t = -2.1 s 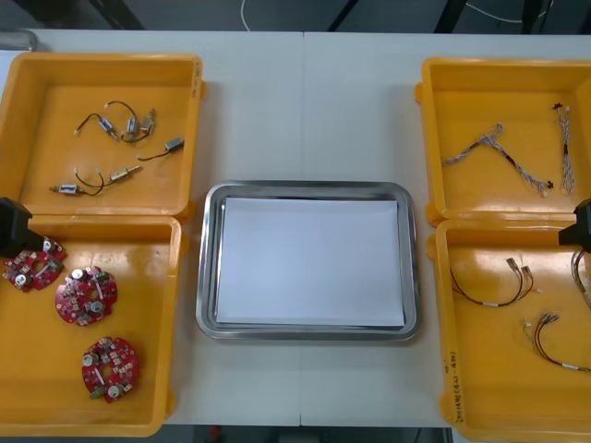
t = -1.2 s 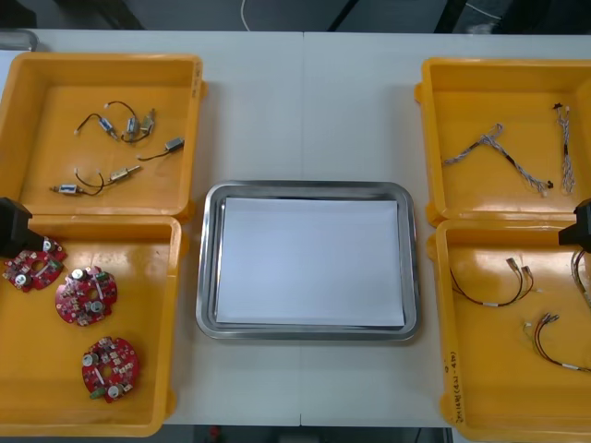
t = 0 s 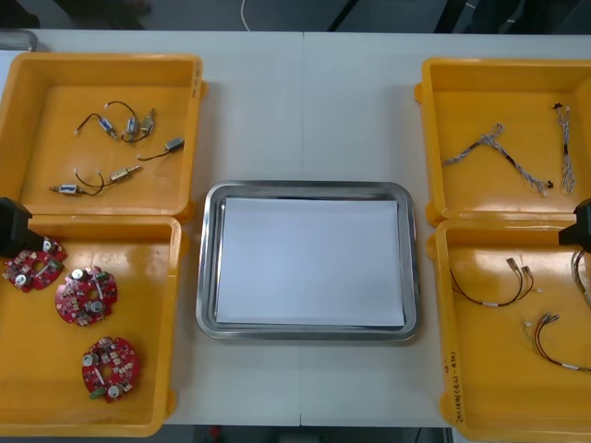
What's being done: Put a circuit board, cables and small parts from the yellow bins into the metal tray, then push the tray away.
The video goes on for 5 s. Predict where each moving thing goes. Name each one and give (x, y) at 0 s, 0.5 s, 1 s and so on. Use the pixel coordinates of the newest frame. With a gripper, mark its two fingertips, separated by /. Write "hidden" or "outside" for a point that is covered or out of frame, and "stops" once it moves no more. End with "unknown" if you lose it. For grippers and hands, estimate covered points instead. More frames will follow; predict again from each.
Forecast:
left gripper: (31, 216)/(43, 246) (31, 216)/(43, 246) (31, 216)/(43, 246) (31, 217)/(43, 247) (31, 221)/(42, 251) (27, 229)/(41, 258) (23, 238)/(40, 264) (22, 246)/(40, 270) (28, 251)/(46, 275) (28, 257)/(46, 279) (28, 259)/(45, 281)
right gripper: (559, 239)/(574, 211) (559, 239)/(574, 211) (559, 239)/(574, 211) (561, 238)/(577, 210) (572, 234)/(587, 206) outside outside outside (578, 294)/(589, 272) (569, 301)/(588, 281) (564, 308)/(585, 289)

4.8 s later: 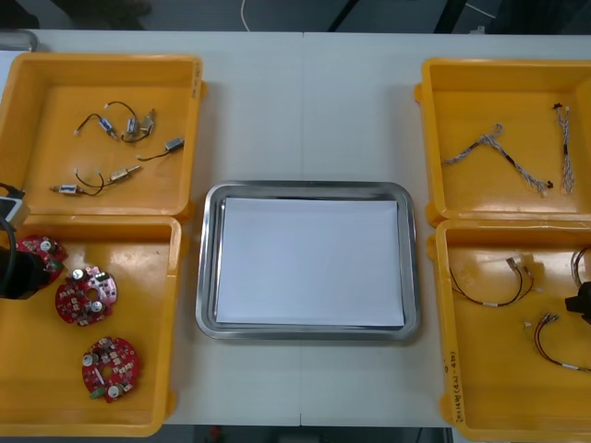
round red circuit board: (34, 263) (34, 263) (34, 263) (37, 263) (40, 265) (26, 264) (32, 254) (102, 250) (174, 256) (218, 268) (249, 282)
multicoloured wire harness: (587, 290) (587, 290) (587, 290) (586, 290) (586, 290) hidden hidden hidden (578, 222) (558, 230) (555, 230)
left gripper: (28, 258)/(45, 281) (28, 259)/(45, 281) (29, 263)/(42, 280) (31, 266)/(39, 277) (31, 270)/(37, 278) (18, 268)/(23, 276) (24, 259)/(29, 268) (93, 257)/(99, 267) (166, 262)/(172, 271) (211, 274)/(217, 282) (244, 286)/(249, 294)
right gripper: (565, 305)/(585, 285) (563, 313)/(584, 293) (567, 311)/(584, 294) (573, 308)/(583, 297) (577, 305)/(582, 299) outside outside outside outside (570, 242)/(574, 235) (567, 243)/(571, 235)

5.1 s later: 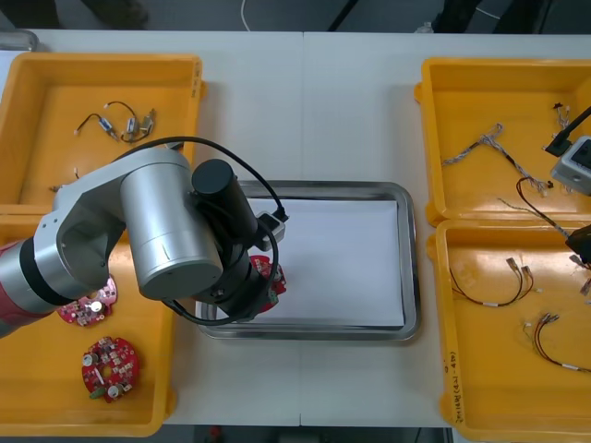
multicoloured wire harness: (555, 230) (555, 230) (555, 230) (533, 223) (520, 220) hidden hidden hidden hidden (344, 283) (344, 284)
left gripper: (250, 289)/(256, 296) (249, 291)/(255, 298) (241, 281)/(260, 305) (216, 257)/(235, 281) (181, 233)/(202, 253) (129, 210)/(157, 218) (77, 187)/(113, 183) (42, 178)/(81, 165) (38, 179)/(75, 163) (47, 176)/(81, 159) (49, 190)/(81, 173)
right gripper: (566, 243)/(571, 235) (566, 243)/(571, 235) (566, 243)/(571, 235) (544, 233)/(548, 226) (509, 234)/(513, 227) (456, 252)/(458, 244) (403, 269)/(404, 261) (367, 281)/(367, 273) (354, 291)/(354, 284) (349, 301)/(349, 294) (350, 306)/(350, 292)

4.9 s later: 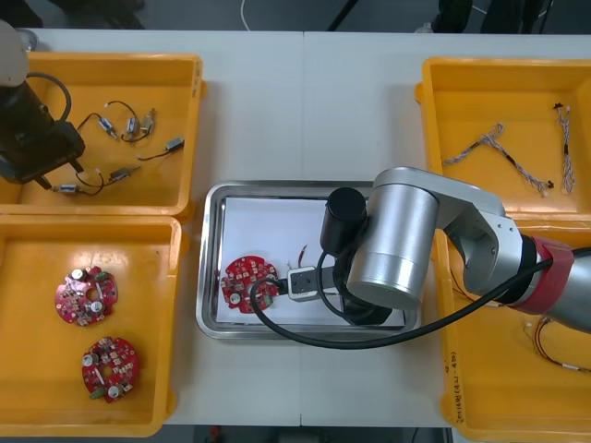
small metal solenoid with wire: (74, 188) (74, 188) (75, 189) (76, 188) (80, 188) (81, 177) (80, 164) (89, 154) (97, 144) (132, 155) (194, 192)
left gripper: (49, 188)/(81, 172) (50, 196)/(81, 179) (58, 197)/(88, 180) (62, 196)/(91, 178) (70, 193)/(86, 181) (71, 181)/(85, 171) (70, 167)/(85, 157) (78, 154)/(93, 146) (87, 140)/(102, 134) (122, 148)/(138, 145) (186, 184)/(200, 184)
right gripper: (350, 304)/(350, 294) (348, 315)/(349, 283) (348, 295)/(349, 262) (367, 241)/(370, 204) (427, 193)/(438, 162) (488, 168)/(504, 138) (549, 148)/(567, 117) (553, 137)/(570, 107) (558, 127)/(573, 97) (561, 118)/(574, 89) (560, 122)/(572, 95)

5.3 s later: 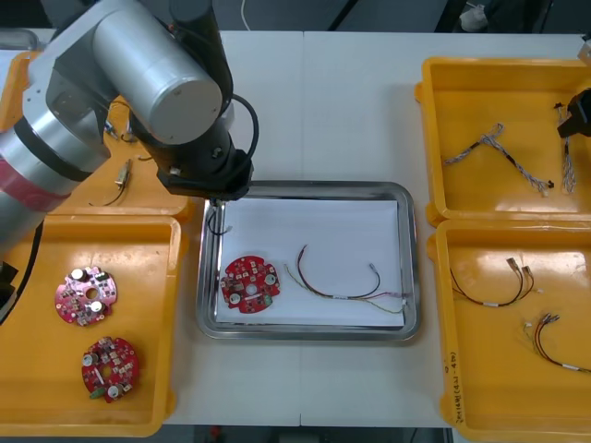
small metal solenoid with wire: (216, 209) (241, 232) stops
left gripper: (209, 200)/(223, 201) (235, 225)/(248, 227) (232, 225)/(255, 229) (226, 220)/(257, 225) (206, 199)/(241, 201) (156, 161)/(196, 158) (111, 137)/(150, 127) (82, 125)/(117, 111) (72, 125)/(106, 114) (77, 126)/(109, 113) (88, 131)/(115, 118)
right gripper: (559, 133)/(570, 107) (558, 143)/(568, 119) (557, 150)/(566, 127) (552, 156)/(561, 133) (544, 156)/(553, 133) (543, 158)/(553, 136) (542, 162)/(552, 140) (541, 163)/(552, 141) (540, 163)/(550, 141) (543, 161)/(552, 143) (552, 152)/(558, 144)

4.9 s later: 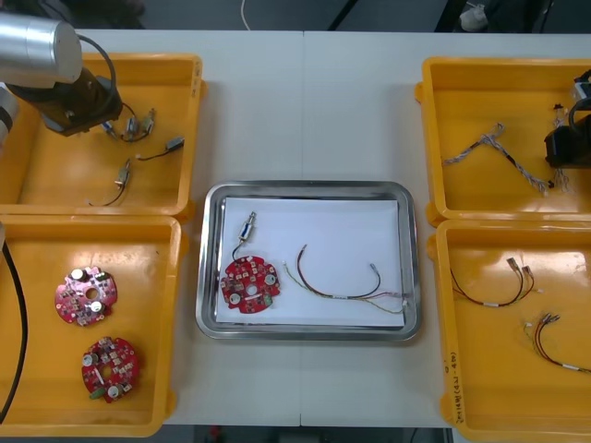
small metal solenoid with wire: (102, 126) (102, 126) (101, 126) (101, 126) (102, 124) (102, 121) (115, 126) (117, 131) stops
twisted grey and white cable: (560, 150) (562, 132) (574, 91) (554, 58) (480, 83) (406, 108) (367, 182) (340, 209) (343, 224) stops
left gripper: (87, 131)/(115, 117) (93, 133)/(117, 119) (95, 132)/(113, 122) (98, 131)/(110, 125) (98, 128)/(111, 123) (98, 125)/(113, 121) (109, 129)/(124, 126) (112, 134)/(127, 132) stops
right gripper: (551, 154)/(557, 147) (563, 135)/(568, 127) (574, 122)/(580, 113) outside outside (416, 112)/(421, 103) (374, 181)/(376, 172) (349, 211)/(351, 202) (352, 223)/(353, 215) (359, 224)/(360, 214) (358, 230)/(359, 219)

